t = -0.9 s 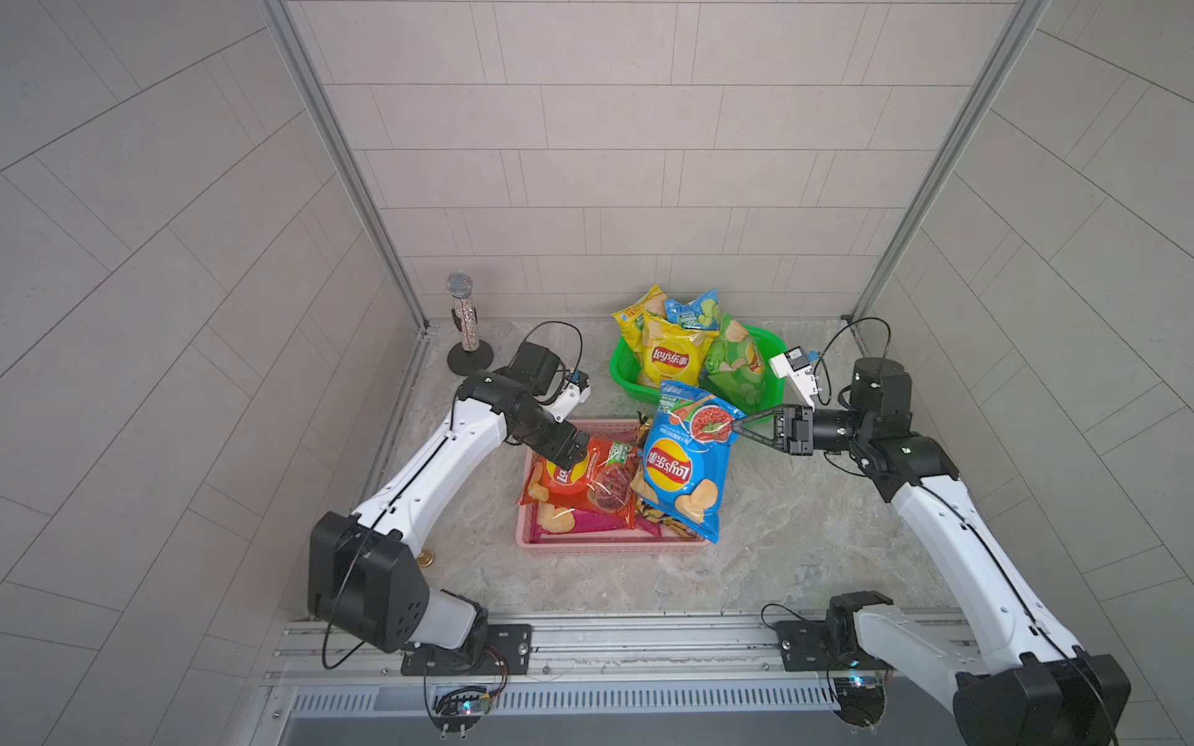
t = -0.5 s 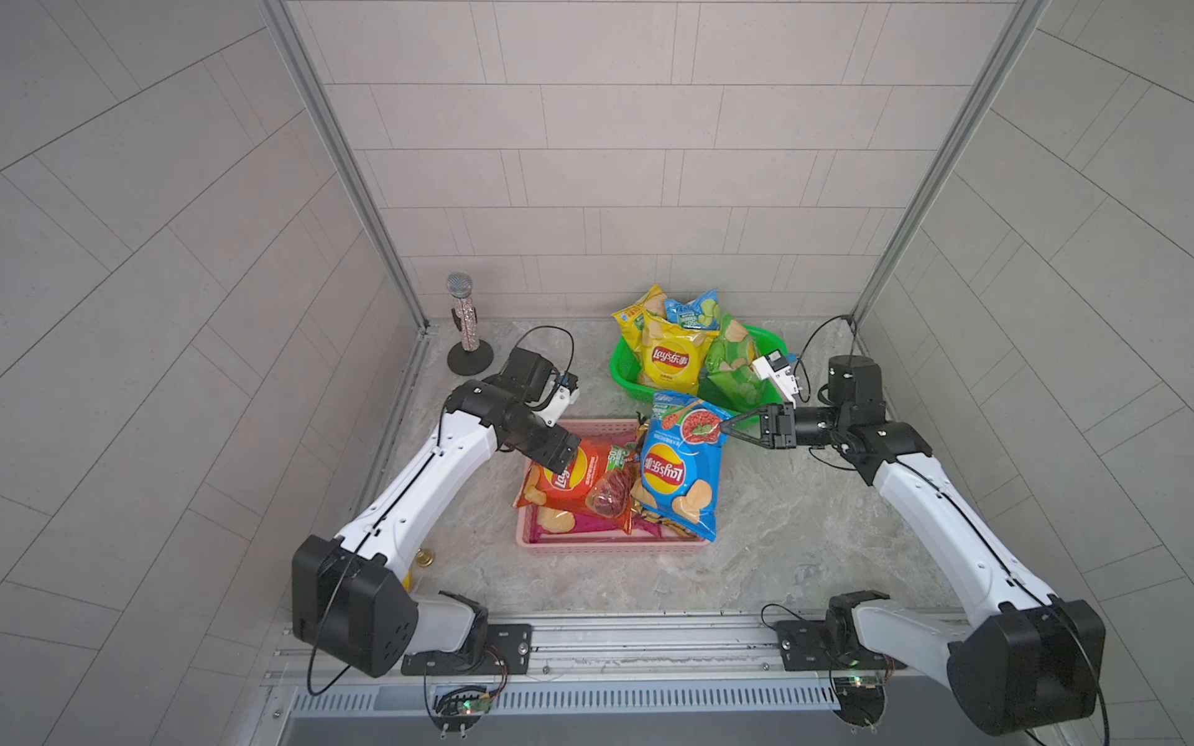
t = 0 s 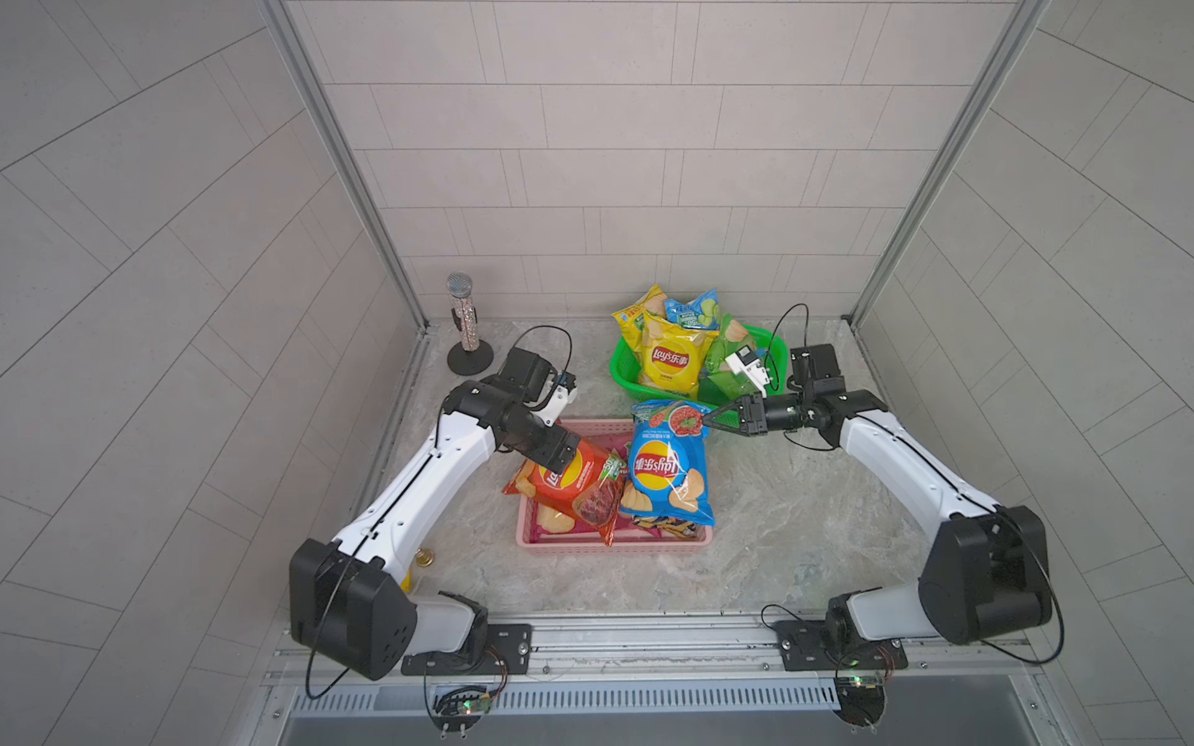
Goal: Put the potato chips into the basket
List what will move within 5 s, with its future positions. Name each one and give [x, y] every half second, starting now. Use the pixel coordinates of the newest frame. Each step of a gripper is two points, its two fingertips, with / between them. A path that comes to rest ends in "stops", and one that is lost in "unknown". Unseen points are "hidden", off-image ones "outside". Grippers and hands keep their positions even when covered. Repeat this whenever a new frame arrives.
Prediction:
left gripper: [563, 474]/[578, 449] [563, 474]/[578, 449] [563, 474]/[578, 449] [558, 463]/[575, 433] [496, 461]/[507, 427] [502, 493]/[517, 462] [501, 500]/[519, 471] [497, 495]/[516, 467] [508, 470]/[524, 444] [524, 470]/[541, 449] [524, 468]/[539, 446]
right gripper: [703, 416]/[703, 421] [700, 424]/[704, 432] [711, 408]/[716, 416] [694, 438]/[700, 448] [677, 449]/[683, 459] [672, 449]/[677, 459] [670, 447]/[676, 456] [671, 443]/[677, 452] [676, 438]/[682, 448] [679, 436]/[685, 448] [668, 453]/[675, 466]

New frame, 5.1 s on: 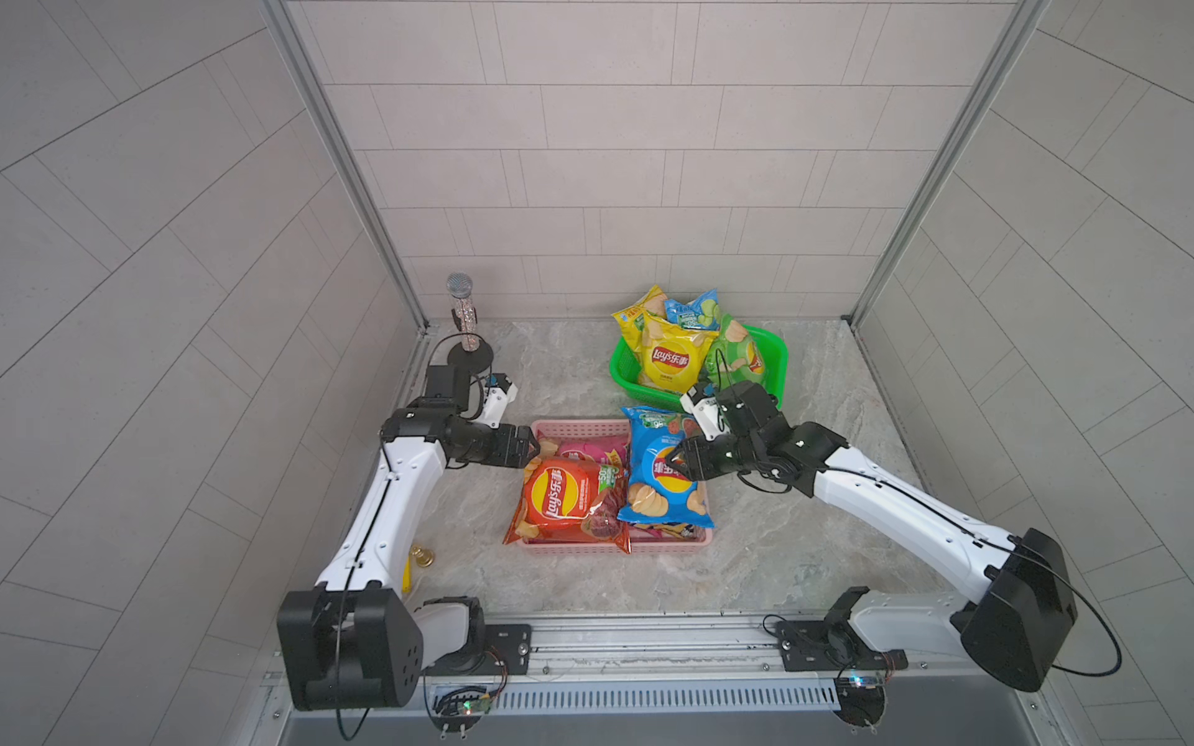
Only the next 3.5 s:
left gripper: [524, 468]/[539, 446] [524, 468]/[539, 446] [521, 464]/[533, 439] [516, 454]/[522, 423] [513, 457]/[515, 425] [521, 460]/[520, 429] [523, 450]/[520, 418] [524, 448]/[520, 416]
right gripper: [666, 455]/[674, 468] [672, 457]/[679, 470] [706, 434]/[716, 450] [761, 422]/[769, 450] [806, 439]/[798, 473] [800, 435]/[793, 471] [785, 434]/[780, 467] [778, 421]/[774, 453]

